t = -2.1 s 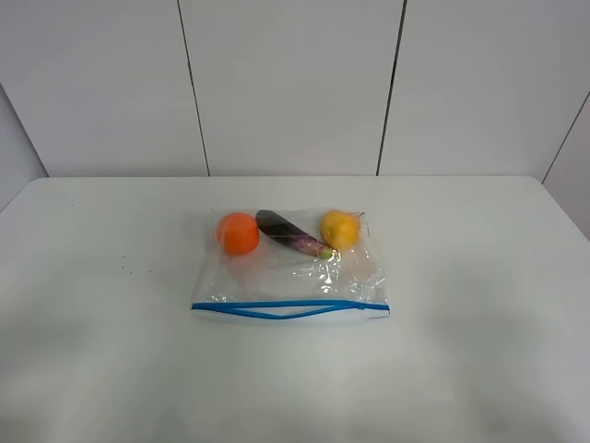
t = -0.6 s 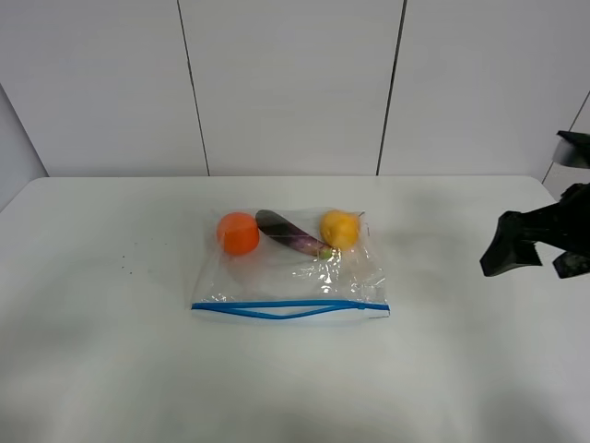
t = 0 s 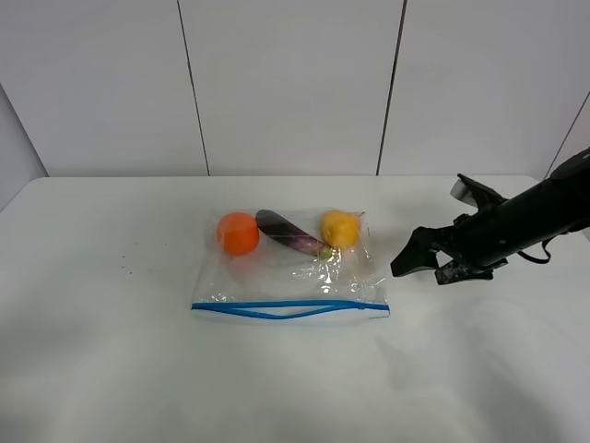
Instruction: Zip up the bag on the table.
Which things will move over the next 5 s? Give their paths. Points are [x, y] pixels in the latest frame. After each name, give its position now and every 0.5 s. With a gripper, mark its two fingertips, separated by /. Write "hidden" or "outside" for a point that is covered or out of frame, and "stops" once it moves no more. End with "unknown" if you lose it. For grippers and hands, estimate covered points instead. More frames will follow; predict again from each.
clear zip bag of produce with blue zipper: [290, 264] [290, 264] [290, 264] [288, 262] [288, 261] [287, 262] [286, 259] [284, 255] [284, 251] [283, 247] [282, 243]
right gripper: [393, 272]/[437, 281] [367, 279]/[400, 289] [356, 290]/[382, 299] [357, 290]/[376, 298] [360, 289]/[376, 298] [363, 290]/[376, 301] [362, 290]/[369, 297] [362, 286]/[365, 290] [361, 279]/[364, 283] [361, 270]/[363, 275] [360, 263]/[362, 268]

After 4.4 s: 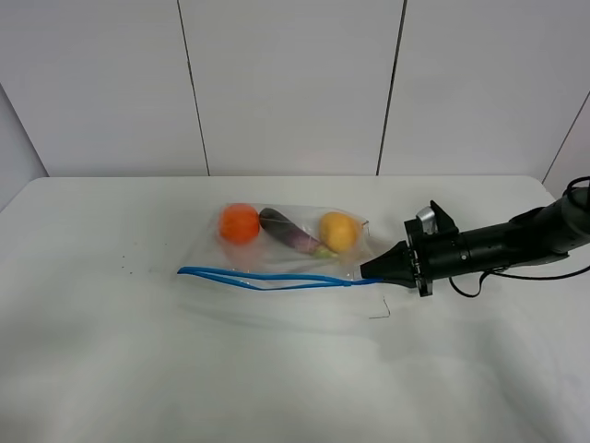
clear zip bag of produce with blue zipper: [283, 247] [282, 243] [282, 239] [281, 236] [281, 232] stops
left gripper: outside outside outside outside outside outside outside [55, 3]/[85, 61] [216, 95]/[229, 162] [316, 199]/[312, 258] [341, 224]/[338, 275]
right gripper: [361, 271]/[363, 276] [360, 264]/[362, 269] [359, 257]/[361, 262] [358, 251]/[360, 256] [358, 245]/[360, 250] stops

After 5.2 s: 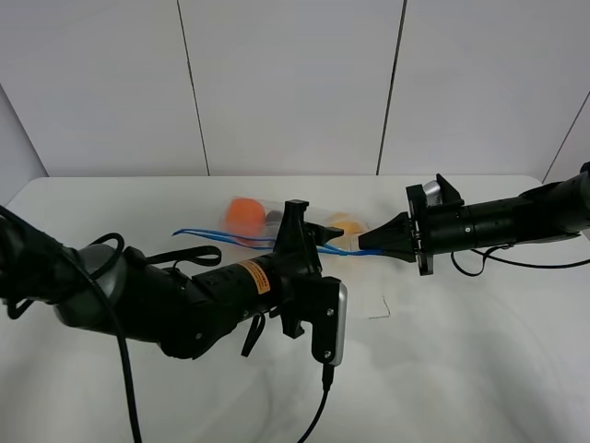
left gripper: [343, 233]/[340, 281] [349, 241]/[346, 283] [354, 243]/[353, 268] [355, 246]/[355, 259] [354, 248]/[354, 255] [345, 246]/[345, 253] [315, 239]/[315, 245] [271, 221]/[272, 227] [240, 211]/[242, 216] [212, 202]/[214, 208] [197, 198]/[199, 205]

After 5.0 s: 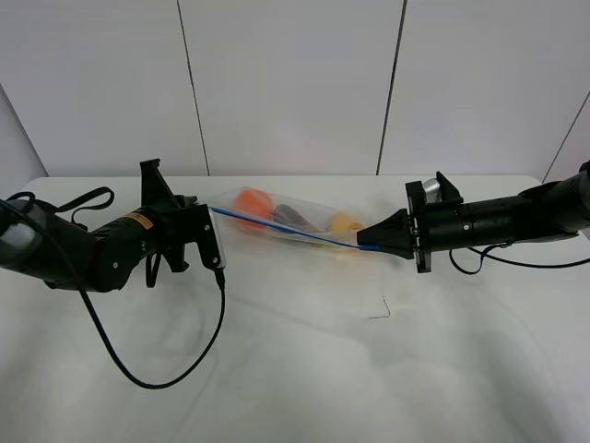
left gripper: [197, 198]/[199, 205] [193, 199]/[197, 210] [177, 189]/[186, 221] [158, 195]/[170, 234] [145, 206]/[158, 231] [146, 214]/[159, 222] [150, 253]/[155, 239] [121, 262]/[96, 254] [92, 270]/[37, 269] [52, 330]/[7, 329] outside

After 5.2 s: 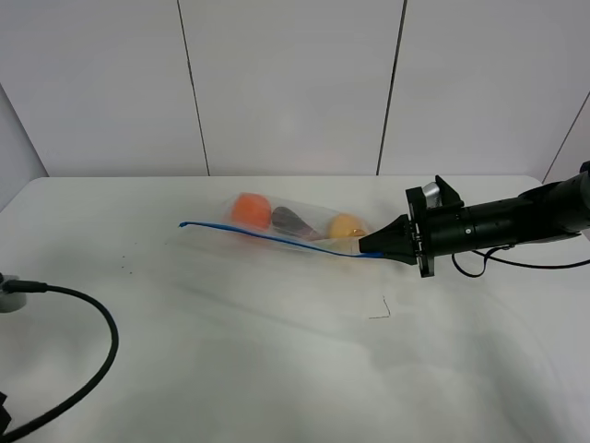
clear zip bag of produce with blue zipper: [282, 229] [282, 229] [282, 229] [282, 229] [282, 229] [283, 233] [286, 245] [288, 256] [288, 265] stops
right gripper: [359, 245]/[360, 250] [359, 245]/[360, 250] [359, 245]/[360, 250] [359, 245]/[360, 250] [359, 245]/[360, 250] [359, 245]/[362, 255] [359, 247]/[371, 269] [359, 249]/[379, 283] [394, 248]/[430, 267] [432, 242]/[481, 244] [458, 234]/[515, 228]

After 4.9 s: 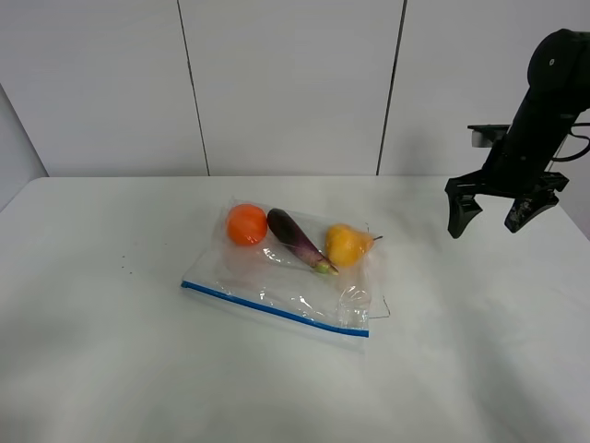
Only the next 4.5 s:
right gripper: [454, 237]/[512, 231] [477, 232]/[539, 223] [511, 277]/[581, 264] [562, 351]/[588, 343] outside outside outside outside outside outside

